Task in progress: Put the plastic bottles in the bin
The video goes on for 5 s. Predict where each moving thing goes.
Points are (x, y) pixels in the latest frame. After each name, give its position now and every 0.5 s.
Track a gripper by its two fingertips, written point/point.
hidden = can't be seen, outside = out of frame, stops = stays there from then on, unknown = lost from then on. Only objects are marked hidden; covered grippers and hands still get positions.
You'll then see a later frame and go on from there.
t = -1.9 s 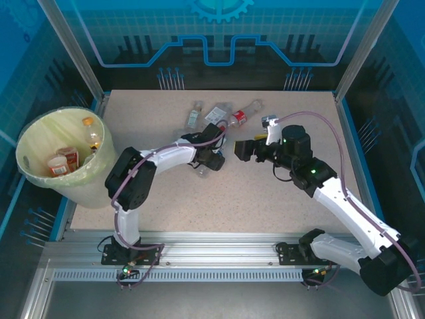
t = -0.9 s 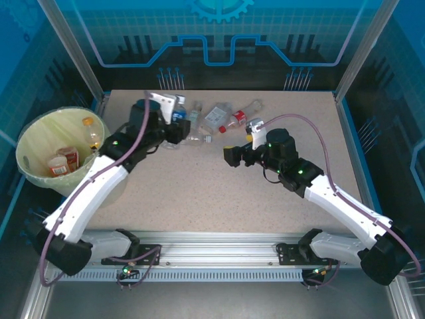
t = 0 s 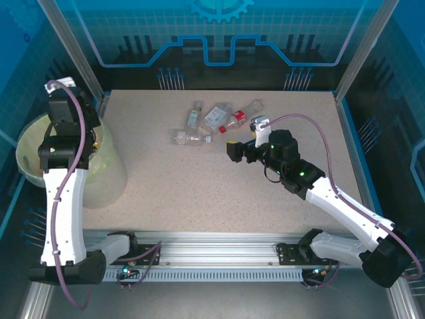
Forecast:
red-label cola bottle: (242, 115) (242, 115) (242, 115) (242, 115) (242, 115) (242, 115) (242, 115) (242, 115) (242, 115) (243, 117) (247, 123)
robot's left gripper: (62, 111)/(82, 105) (42, 134)/(60, 126) (32, 153)/(56, 138) (32, 148)/(60, 130) (51, 136)/(78, 118) (89, 119)/(113, 105) (135, 111)/(156, 104) (142, 116)/(163, 109) (139, 120)/(161, 112) (137, 121)/(159, 114) (137, 123)/(160, 116)
robot's right gripper: (229, 142)/(252, 132) (229, 142)/(252, 132) (228, 142)/(250, 133) (228, 142)/(250, 134) (230, 142)/(252, 137) (232, 142)/(254, 138) (239, 144)/(262, 141) (245, 137)/(267, 138) (243, 114)/(263, 122) (237, 111)/(253, 123) (240, 120)/(252, 126)

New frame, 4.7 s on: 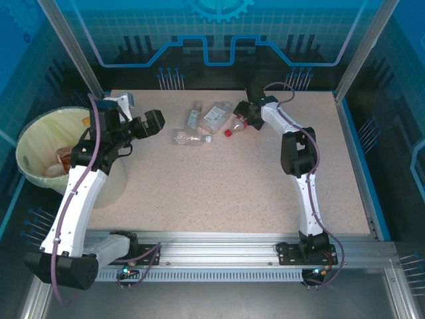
red-label cola bottle: (244, 118) (248, 127) (247, 142) (234, 144) (221, 147) (212, 150) (201, 145) (177, 137) hidden hidden hidden
robot's left gripper: (137, 123)/(160, 116) (139, 124)/(161, 117) (148, 126)/(168, 118) (175, 129)/(193, 125) (202, 125)/(218, 125) (210, 128)/(222, 125) (207, 125)/(216, 124) (176, 112)/(189, 114) (137, 96)/(154, 99) (77, 71)/(100, 69) (20, 95)/(39, 86)
robot's right gripper: (238, 114)/(253, 124) (241, 127)/(253, 132) (240, 142)/(252, 144) (228, 149)/(238, 149) (212, 152)/(220, 148) (205, 153)/(211, 147) (200, 154)/(210, 145) (213, 145)/(230, 132) (225, 141)/(246, 132) stops

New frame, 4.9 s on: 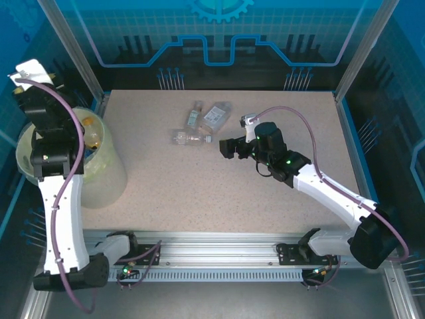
robot's left gripper: (24, 87)/(44, 79) (48, 127)/(64, 118) (62, 143)/(78, 131) (46, 126)/(72, 106) (91, 106)/(117, 92) (152, 121)/(170, 106) (164, 140)/(177, 121) (171, 147)/(181, 128) (178, 148)/(186, 131) (180, 146)/(188, 135) (176, 137)/(185, 129)
robot's right gripper: (223, 141)/(245, 134) (222, 141)/(244, 135) (221, 143)/(242, 139) (220, 144)/(241, 140) (222, 143)/(243, 140) (234, 144)/(255, 142) (239, 145)/(260, 144) (239, 146)/(261, 145) stops

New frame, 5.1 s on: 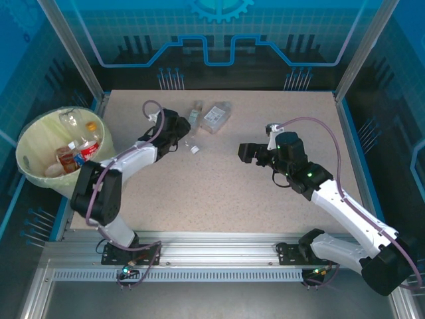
clear bottle with white cap: (183, 135) (178, 120) (156, 111) hidden hidden hidden (64, 135) hidden hidden (62, 138) (62, 138)
robot's left gripper: (175, 132)/(184, 124) (170, 114)/(181, 109) (147, 100)/(161, 98) (103, 89)/(121, 86) (29, 101)/(47, 92) (6, 131)/(21, 118) (35, 111)/(62, 93) (81, 94)/(109, 81) (152, 101)/(177, 96) (180, 116)/(201, 115) (183, 118)/(200, 122)
robot's right gripper: (242, 146)/(263, 146) (241, 144)/(263, 144) (235, 144)/(255, 141) (232, 140)/(250, 136) (230, 137)/(249, 133) (227, 134)/(246, 128) (227, 134)/(246, 129) (231, 133)/(251, 130) (239, 138)/(260, 140) (248, 139)/(270, 142) (251, 142)/(273, 144)

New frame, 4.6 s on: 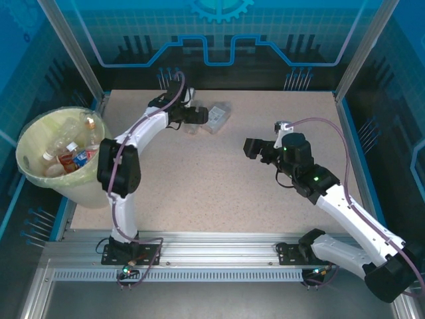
slim green-label bottle: (193, 118) (194, 118) (193, 117) (191, 116) (191, 110) (176, 103) (149, 98) (122, 93) (76, 94) (43, 113) (29, 132)
robot's left gripper: (183, 116)/(203, 117) (181, 121)/(198, 125) (184, 123)/(197, 127) (183, 126)/(194, 129) (182, 123)/(194, 124) (178, 108)/(190, 109) (165, 101)/(179, 103) (123, 101)/(141, 102) (68, 103)/(89, 99) (33, 124)/(52, 116) (26, 157)/(49, 140)
robot's right gripper: (248, 140)/(270, 143) (252, 142)/(274, 144) (257, 143)/(280, 145) (253, 148)/(276, 147) (242, 152)/(263, 146) (234, 153)/(255, 146) (231, 151)/(253, 142) (228, 147)/(249, 138) (224, 146)/(245, 137) stops

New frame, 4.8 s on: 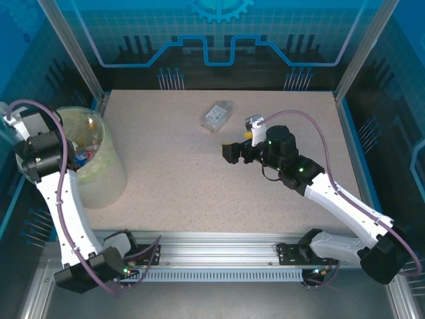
slim green-label bottle: (29, 132) hidden hidden hidden hidden (66, 167) stops
square clear bottle with white label: (217, 116) (217, 116) (217, 116) (217, 116) (217, 116) (217, 116) (217, 116) (217, 116) (215, 117) (209, 128) (200, 151)
robot's left gripper: (25, 148)/(41, 137) (25, 157)/(52, 134) (47, 136)/(76, 116) (96, 111)/(122, 99) (172, 104)/(195, 104) (203, 111)/(223, 116) (210, 114)/(228, 121) (206, 115)/(223, 122) (202, 114)/(219, 122) (197, 127)/(212, 134) (187, 153)/(201, 159)
robot's right gripper: (224, 144)/(244, 135) (222, 144)/(242, 135) (223, 143)/(244, 136) (228, 139)/(251, 135) (237, 139)/(260, 136) (247, 141)/(270, 139) (250, 142)/(274, 140) (252, 142)/(276, 141) stops

